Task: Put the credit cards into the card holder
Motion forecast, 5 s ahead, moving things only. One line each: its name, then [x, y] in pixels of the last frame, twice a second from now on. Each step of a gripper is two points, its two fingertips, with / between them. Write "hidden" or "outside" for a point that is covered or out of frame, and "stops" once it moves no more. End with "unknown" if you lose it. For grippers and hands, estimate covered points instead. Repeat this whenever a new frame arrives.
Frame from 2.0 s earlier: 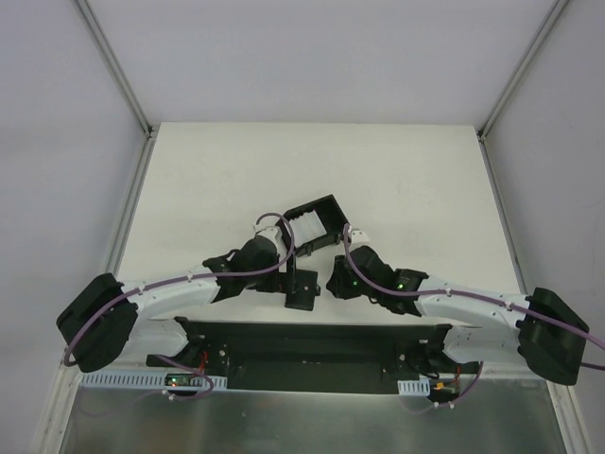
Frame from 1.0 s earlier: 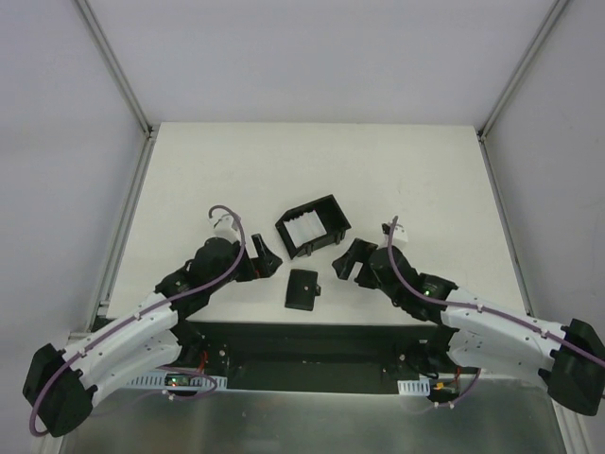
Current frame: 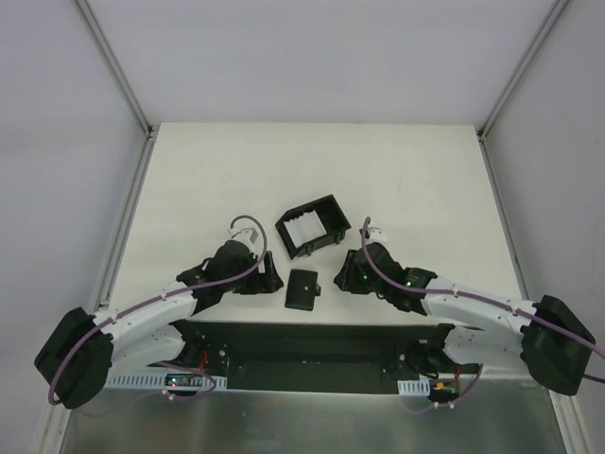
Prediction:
robot's left gripper: [261, 283]/[283, 282] [271, 282]/[291, 283] [283, 284]/[296, 285] [289, 287]/[298, 288] [293, 287]/[299, 288] stops
robot's right gripper: [335, 280]/[343, 281] [323, 287]/[330, 287] [319, 288]/[325, 288] [317, 289]/[324, 290] [314, 287]/[319, 287] [311, 288]/[315, 288] [309, 290]/[313, 290] [318, 290]/[322, 290] [321, 292]/[325, 292] [313, 288]/[317, 288] [312, 289]/[316, 289]

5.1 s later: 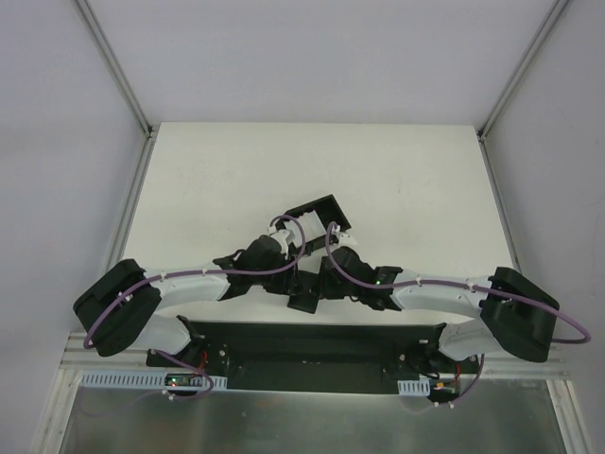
robot's right gripper: [313, 288]/[317, 288] [320, 292]/[324, 292] [318, 293]/[321, 293] [314, 291]/[317, 291] [314, 291]/[317, 291] [313, 290]/[316, 290] [317, 288]/[322, 288] [330, 296]/[333, 297] [330, 296]/[333, 296] [321, 294]/[325, 294] [318, 293]/[322, 293]

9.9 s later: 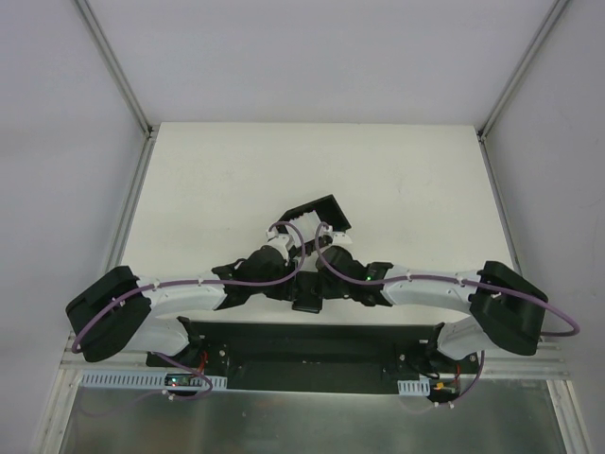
robot's right gripper: [316, 289]/[320, 289] [313, 287]/[316, 287] [312, 288]/[313, 288] [312, 288]/[312, 287] [311, 287]/[311, 287] [310, 286]/[312, 286] [313, 287]/[316, 287] [320, 289]/[326, 289] [324, 291]/[331, 291] [320, 286]/[327, 287] [323, 282]/[335, 284]

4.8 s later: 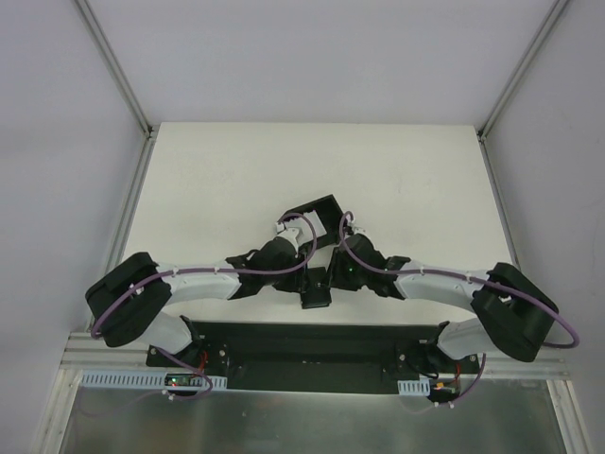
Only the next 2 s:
robot's left gripper: [301, 282]/[312, 284] [299, 283]/[310, 284] [279, 278]/[302, 281] [222, 249]/[249, 241] [196, 236]/[224, 224]
robot's right gripper: [322, 281]/[332, 282] [316, 287]/[326, 288] [344, 266]/[369, 272] [409, 248]/[438, 264] [424, 244]/[456, 255]

